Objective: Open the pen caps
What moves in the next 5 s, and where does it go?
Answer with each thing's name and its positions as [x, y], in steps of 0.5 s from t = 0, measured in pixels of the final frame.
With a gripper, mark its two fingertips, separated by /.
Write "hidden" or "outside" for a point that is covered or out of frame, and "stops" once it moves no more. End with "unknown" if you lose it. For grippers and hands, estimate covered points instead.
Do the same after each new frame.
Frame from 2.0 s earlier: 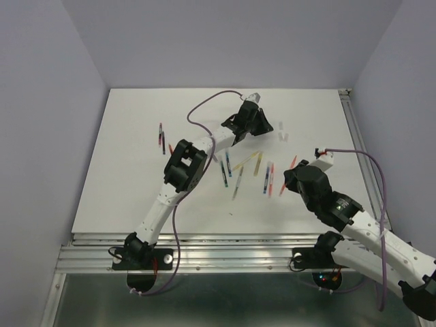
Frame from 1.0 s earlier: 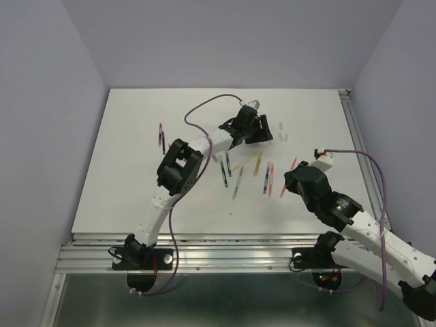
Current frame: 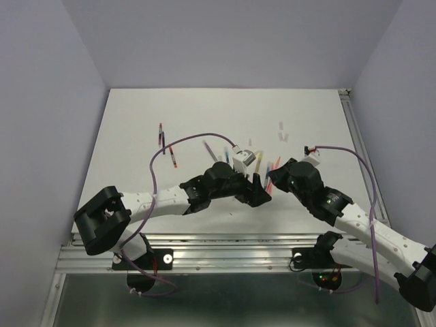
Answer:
orange pen: [273, 176] [270, 173] [286, 146] [303, 157] [308, 163] [309, 167] [309, 168] [309, 168] [271, 167] [224, 166] [189, 155]
translucent pinkish cap: [250, 142] [245, 142] [242, 142] hidden hidden hidden hidden hidden hidden hidden [239, 141]
translucent pale orange cap: [268, 191] hidden hidden hidden hidden hidden hidden [279, 144] stops
robot's left gripper: [258, 189]/[271, 197] [264, 192]/[264, 192] [255, 199]/[255, 199] [263, 173]/[263, 173] [281, 141]/[281, 141] [284, 137]/[284, 137] [279, 142]/[281, 142] [275, 144]/[281, 142] [258, 129]/[276, 126] [189, 185]/[207, 175] [174, 189]/[190, 176]
robot's right gripper: [270, 172]/[271, 173] [266, 170]/[267, 171] [284, 144]/[285, 145] [301, 153]/[303, 154] [305, 161]/[306, 162] [308, 163]/[309, 164] [308, 163]/[309, 164] [307, 164]/[309, 164] [294, 166]/[295, 167] [223, 168]/[225, 168] [183, 154]/[184, 154]

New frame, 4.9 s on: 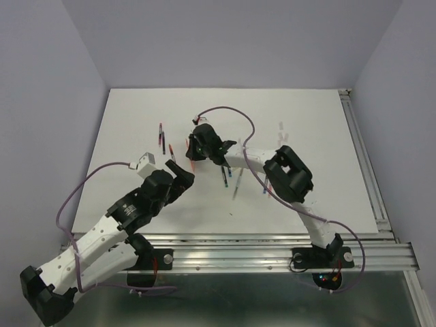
orange pen: [190, 155] [183, 155] [178, 155] stops
grey-purple pen: hidden hidden [211, 151] [211, 151] [209, 152] [215, 167] [217, 177] [219, 184] [220, 183] [231, 204] [263, 194]
translucent purple cap: hidden hidden hidden hidden [204, 145] [208, 157] hidden hidden hidden hidden hidden
robot's left gripper: [176, 188]/[192, 175] [165, 190]/[180, 176] [166, 190]/[182, 177] [169, 188]/[184, 175] [170, 189]/[185, 176] [177, 183]/[193, 171] [200, 178]/[213, 168] [214, 172]/[216, 171] [214, 170]/[216, 169] [204, 135]/[205, 133] [249, 130]/[250, 129]
robot's right gripper: [188, 154]/[189, 154] [174, 155]/[184, 153] [192, 146]/[204, 141] [207, 153]/[216, 148] [208, 156]/[210, 155] [212, 170]/[213, 169] [213, 181]/[214, 180] [215, 184]/[216, 183] [215, 188]/[216, 188] [224, 229]/[225, 229] [266, 188]/[268, 188]

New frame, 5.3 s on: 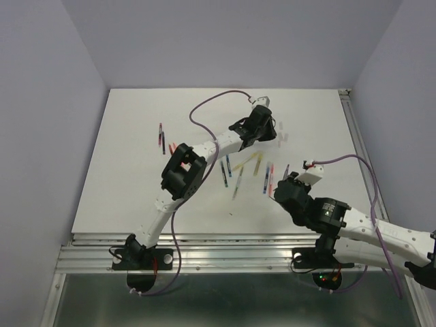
grey-purple pen: [284, 178] [286, 175] [287, 174] [278, 175] [243, 171] [200, 159] [181, 153] [181, 155] [181, 155] [181, 155] hidden
translucent purple cap: hidden hidden hidden hidden [261, 140] [254, 142] [250, 143] [247, 144] hidden [247, 144] hidden
robot's left gripper: [272, 134]/[274, 134] [272, 137]/[274, 137] [268, 140]/[276, 139] [256, 130]/[273, 128] [187, 165]/[206, 156] [166, 184]/[182, 170] [162, 186]/[178, 171] [167, 186]/[183, 172] [169, 185]/[186, 172] [170, 184]/[188, 172] [196, 178]/[212, 175]
robot's right gripper: [281, 181]/[282, 182] [283, 177]/[285, 178] [283, 177]/[285, 178] [278, 178]/[280, 179] [241, 178]/[243, 178] [195, 163]/[196, 163] [182, 159]/[190, 157] [198, 159]/[213, 156] [214, 162]/[227, 159] [218, 160]/[220, 159] [219, 157]/[219, 157]

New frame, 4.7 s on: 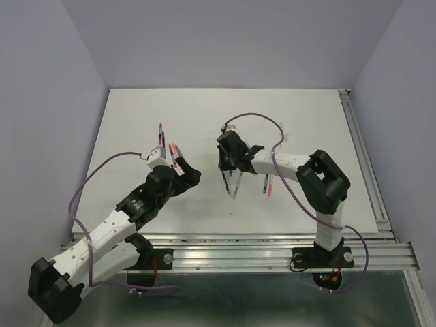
dark green pen: [224, 178] [219, 175] [218, 183] [216, 187] [205, 170] [200, 156] [204, 157] [204, 157] [204, 157] [204, 157] hidden
teal-blue pen: [232, 161] [232, 161] [232, 161] [232, 161] [232, 161] [232, 161] [232, 161] [232, 161] [232, 161] [231, 161] [223, 165]
clear pen cap: hidden [215, 157] [220, 147] [225, 137] hidden hidden hidden [278, 154] hidden [278, 154] hidden
robot's left gripper: [181, 181]/[199, 173] [208, 178]/[222, 177] [221, 177]/[221, 177] [223, 197]/[223, 197] [207, 164]/[208, 164] [201, 158]/[202, 157] [193, 159]/[207, 154] [211, 156]/[231, 154] [225, 156]/[240, 156] [228, 158]/[234, 159] [225, 160]/[226, 161]
robot's right gripper: [221, 164]/[221, 164] [215, 158]/[215, 158] [215, 154]/[216, 154] [245, 129]/[246, 130] [271, 138]/[271, 138] [279, 152]/[280, 152] [277, 151]/[285, 154] [275, 144]/[295, 153] [277, 153]/[296, 161] [278, 154]/[297, 162] [276, 156]/[294, 164]

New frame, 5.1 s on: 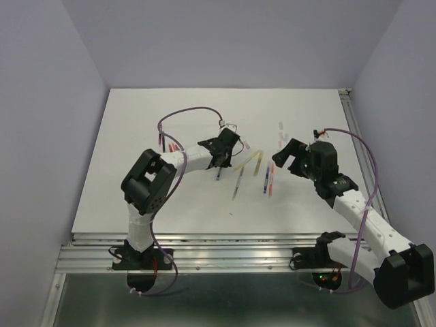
teal-blue pen: [221, 166] [221, 180] [220, 189] [216, 200] [212, 210] [202, 192] [195, 171] [192, 168] stops
clear pen cap: hidden [225, 163] hidden hidden hidden hidden hidden hidden [286, 157] stops
robot's left gripper: [223, 162]/[224, 162] [221, 176]/[222, 176] [221, 184]/[222, 184] [219, 185]/[220, 185] [217, 203]/[218, 203] [205, 183]/[206, 183] [194, 162]/[195, 161] [189, 164]/[195, 162] [202, 159]/[222, 157] [230, 181]/[247, 184] [241, 182]/[244, 183]
robot's right gripper: [273, 156]/[290, 163] [244, 163]/[257, 166] [219, 171]/[232, 172] [219, 169]/[221, 169] [256, 129]/[258, 130] [284, 131]/[286, 133] [291, 152]/[293, 153] [287, 152]/[294, 155] [288, 141]/[307, 151] [295, 158]/[314, 168] [295, 160]/[314, 171]

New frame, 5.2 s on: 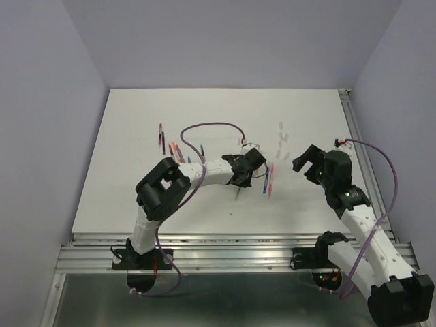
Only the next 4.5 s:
pale grey-green pen: [240, 184] [241, 188] [240, 194] [238, 198] [238, 198] [236, 202] [227, 214] [226, 209] [225, 206] [225, 206]
robot's left gripper: [242, 183]/[242, 183] [240, 191]/[241, 191] [242, 194]/[242, 195] [239, 195]/[239, 196] [239, 195]/[240, 195] [238, 193]/[238, 193] [227, 214]/[227, 214] [227, 202]/[227, 202] stops
robot's right gripper: [295, 160]/[314, 170] [276, 164]/[291, 168] [246, 177]/[257, 177] [229, 180]/[242, 180] [235, 174]/[236, 174] [235, 168]/[237, 168] [257, 138]/[259, 138] [279, 146]/[280, 147] [282, 151]/[284, 151] [278, 148]/[288, 151]

